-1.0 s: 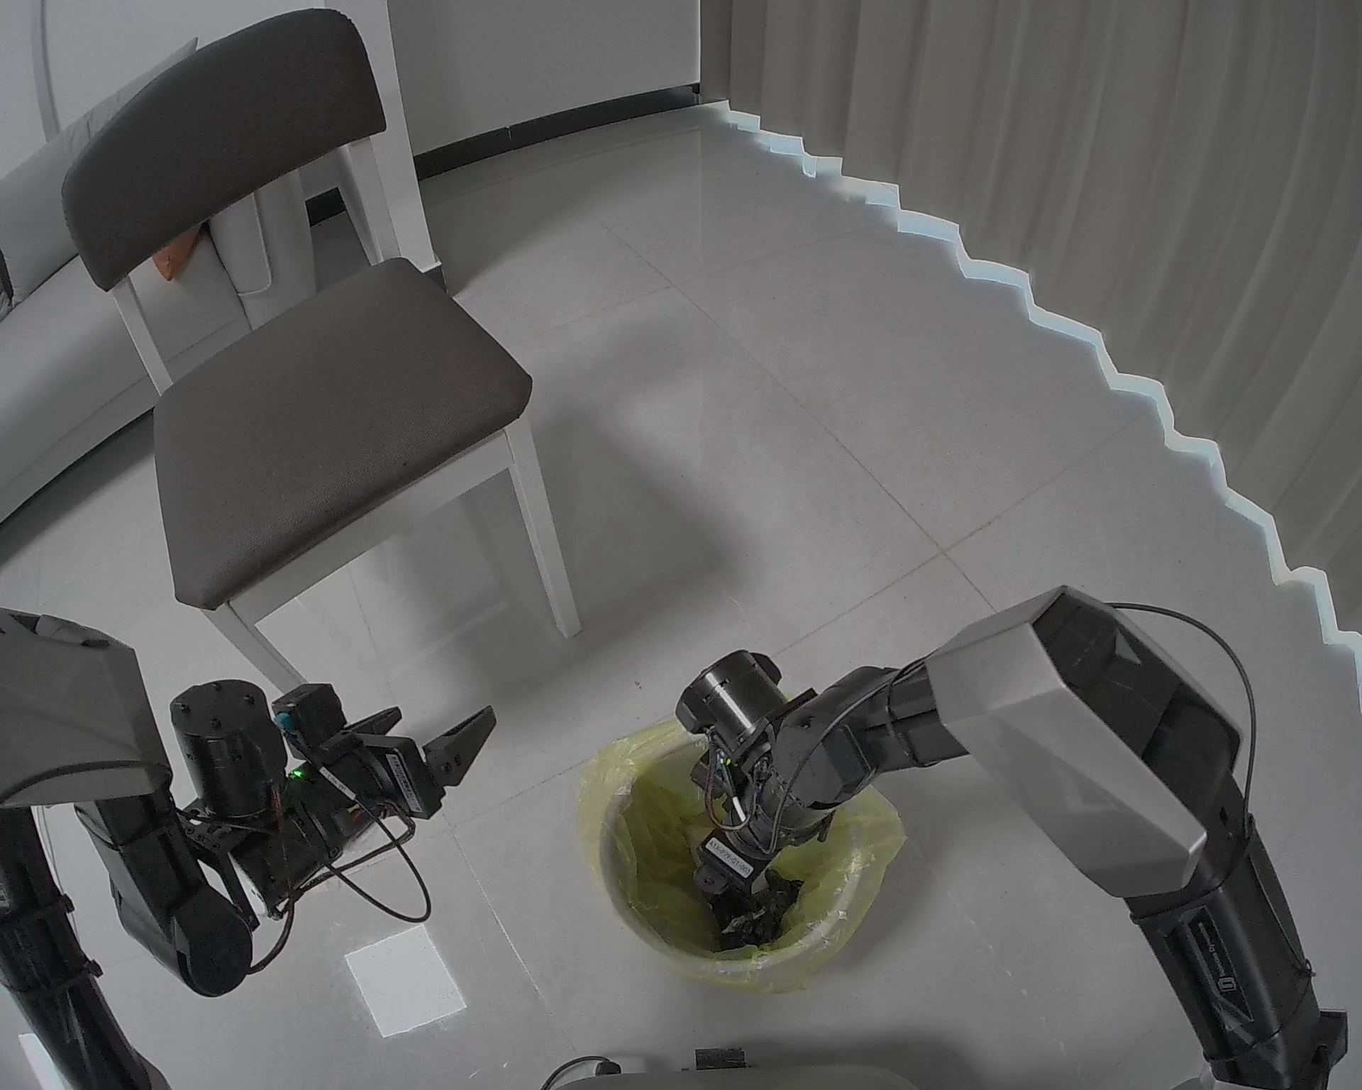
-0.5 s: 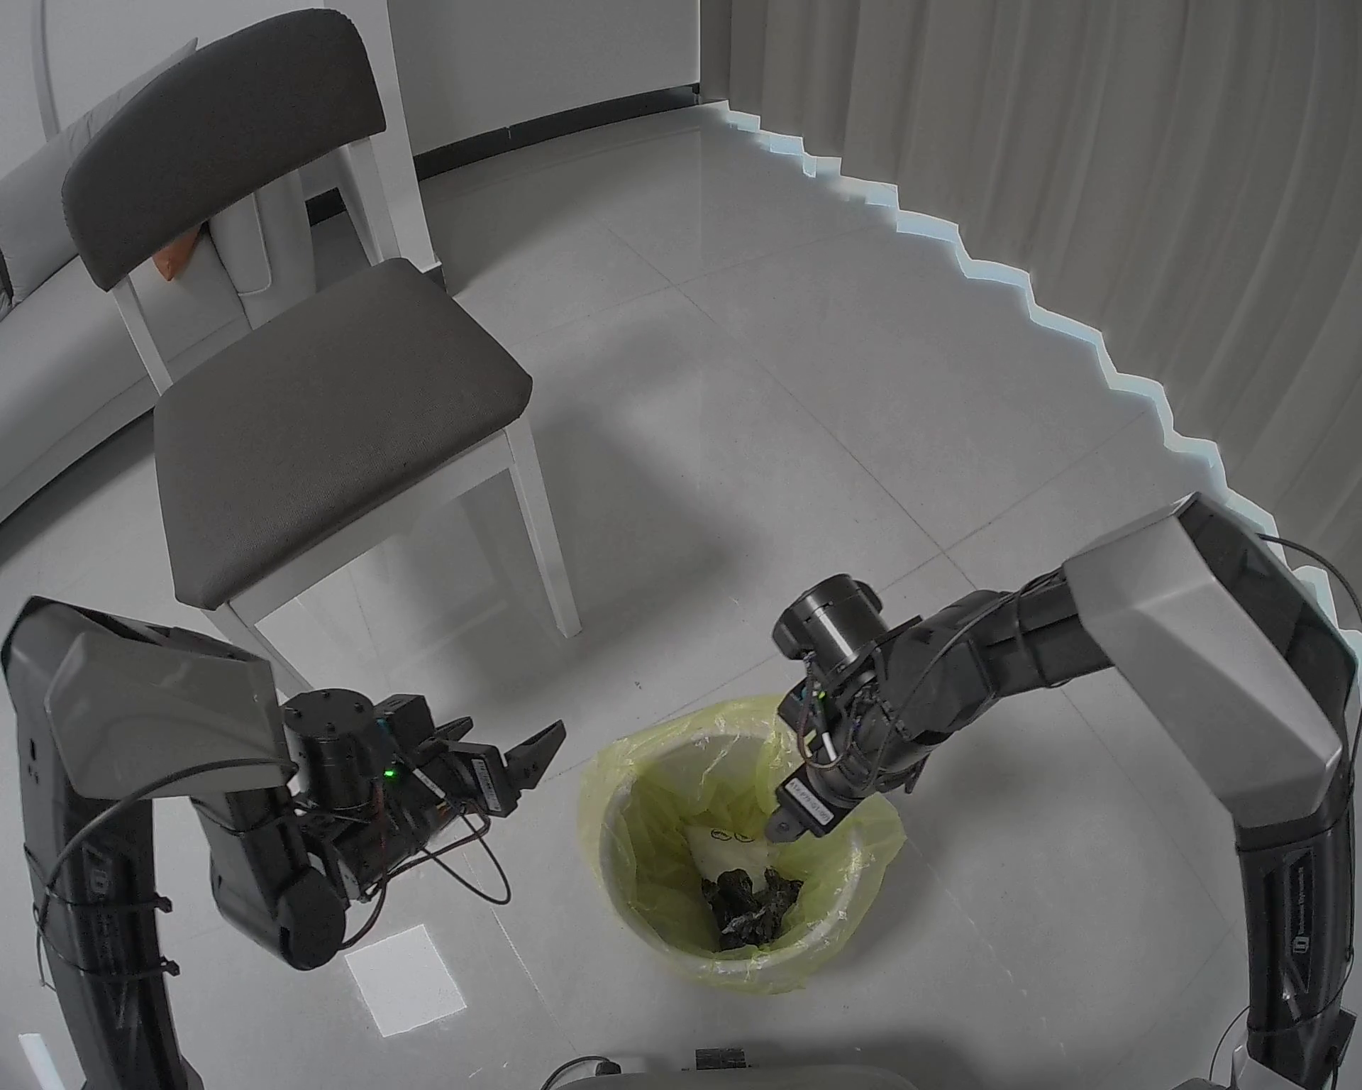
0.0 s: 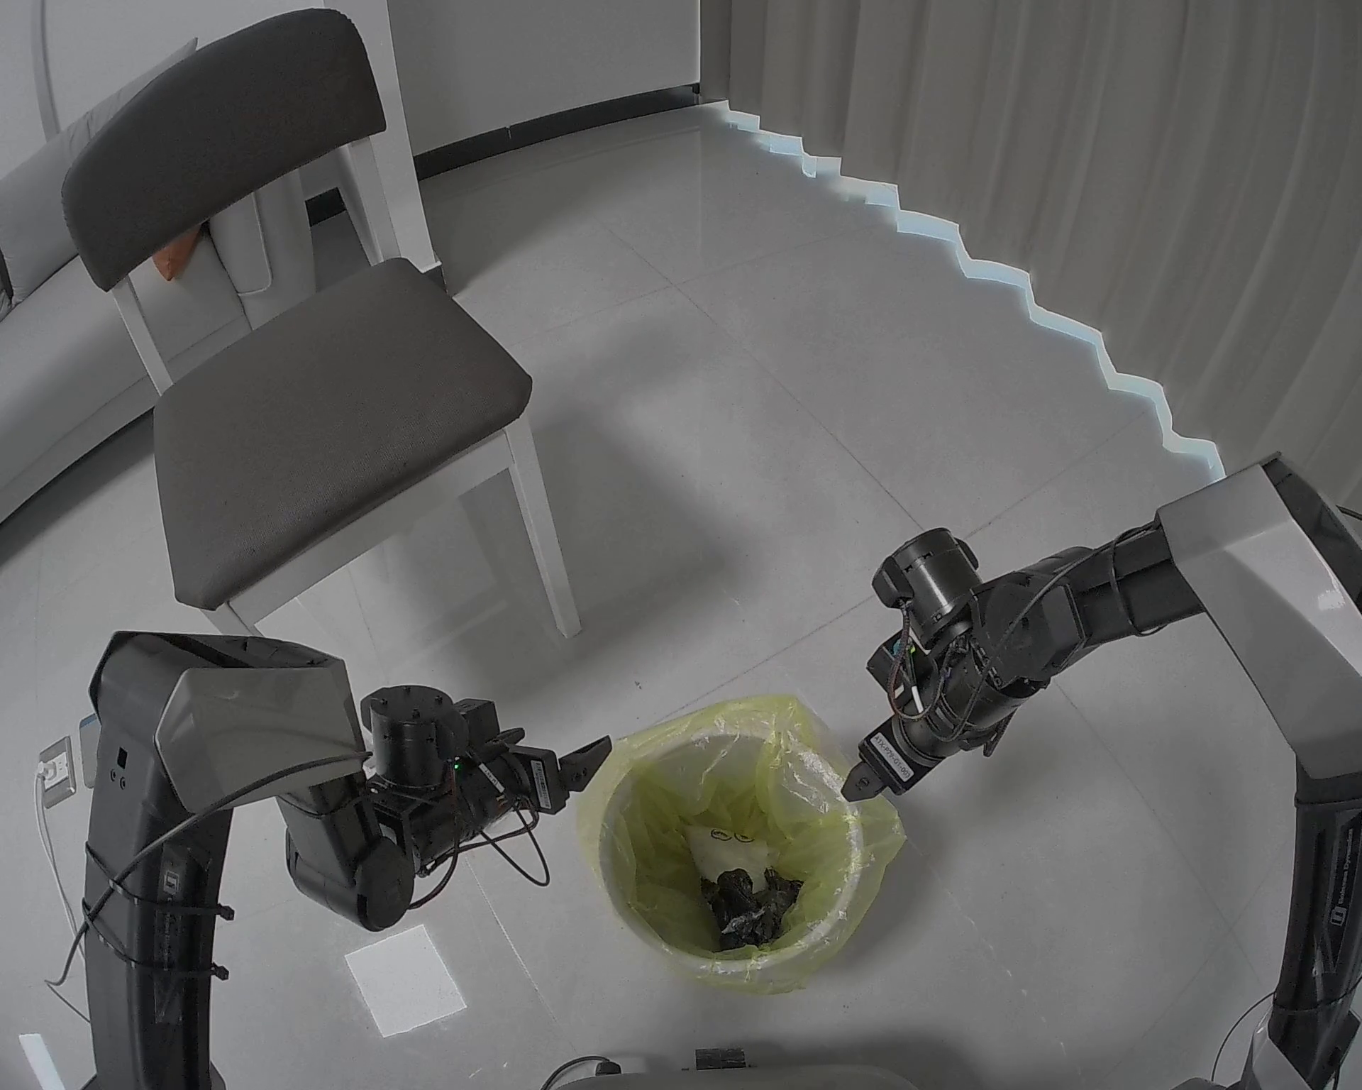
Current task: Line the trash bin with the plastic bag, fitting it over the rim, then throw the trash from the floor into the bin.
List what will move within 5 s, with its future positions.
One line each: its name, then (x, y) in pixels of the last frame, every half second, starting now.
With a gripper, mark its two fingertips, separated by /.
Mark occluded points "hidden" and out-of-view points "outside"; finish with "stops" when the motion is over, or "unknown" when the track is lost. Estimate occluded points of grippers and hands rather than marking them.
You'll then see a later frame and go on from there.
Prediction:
robot's left gripper: (526, 738)/(609, 750) (544, 742)/(623, 756) (558, 736)/(635, 749) (549, 734)/(627, 747) (529, 726)/(610, 743) (485, 681)/(569, 693) (392, 573)/(483, 583) (206, 542)/(288, 556) (41, 666)/(93, 728) outside/(27, 958) (45, 893)/(139, 965)
robot's right gripper: (851, 793)/(928, 731) (864, 790)/(940, 729) (879, 795)/(951, 733) (868, 812)/(934, 752) (882, 800)/(948, 743) (933, 764)/(1004, 712) (1009, 684)/(1094, 637) (1198, 640)/(1279, 607) (1356, 771)/outside outside outside

